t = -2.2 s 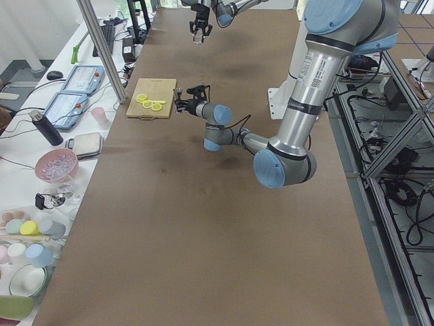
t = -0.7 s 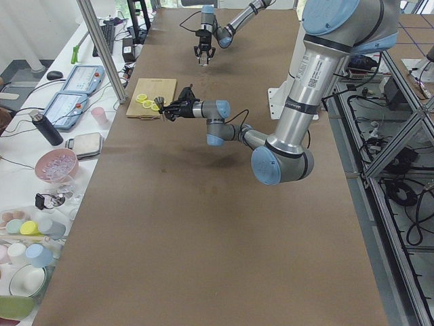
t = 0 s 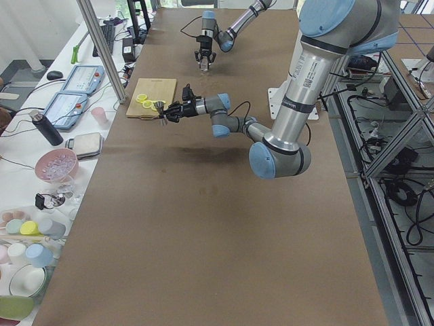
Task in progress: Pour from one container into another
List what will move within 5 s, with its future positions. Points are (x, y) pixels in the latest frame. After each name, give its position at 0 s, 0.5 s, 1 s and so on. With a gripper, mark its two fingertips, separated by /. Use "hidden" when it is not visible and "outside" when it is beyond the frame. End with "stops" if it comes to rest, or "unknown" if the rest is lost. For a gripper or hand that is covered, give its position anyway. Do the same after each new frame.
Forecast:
steel jigger: (161, 113) (164, 114) (166, 116) (169, 119) (172, 122) (174, 124) stops
robot's left gripper: (160, 117)/(160, 114) (160, 122)/(160, 120) (165, 119)/(165, 117) (167, 123)/(166, 120) (170, 126)/(169, 123) (173, 128)/(173, 126) (174, 128)/(173, 125) (174, 129)/(173, 124) (177, 130)/(175, 121) (183, 126)/(181, 115) (193, 123)/(192, 112)
robot's right gripper: (208, 70)/(202, 70) (208, 72)/(201, 71) (207, 72)/(200, 71) (207, 72)/(200, 71) (208, 72)/(200, 71) (208, 72)/(200, 71) (210, 71)/(198, 69) (210, 71)/(197, 69) (207, 67)/(195, 65) (206, 65)/(194, 63) (205, 63)/(192, 61)

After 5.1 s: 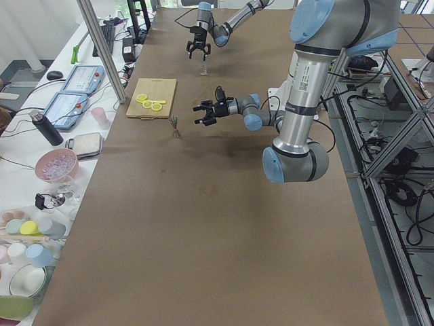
robot's left gripper: (195, 122)/(193, 110) (196, 112)/(197, 102) (185, 112)/(194, 107) (182, 138)/(195, 130) (185, 168)/(195, 153) (184, 191)/(192, 174) (194, 228)/(201, 207) (194, 236)/(199, 212) (198, 244)/(201, 218) (203, 247)/(205, 222) (202, 247)/(204, 221)
robot's right gripper: (204, 62)/(191, 60) (198, 58)/(186, 55) (191, 52)/(181, 47) (188, 44)/(181, 38) (189, 34)/(186, 27) (192, 26)/(190, 19) (209, 14)/(209, 8) (221, 10)/(222, 4) stops

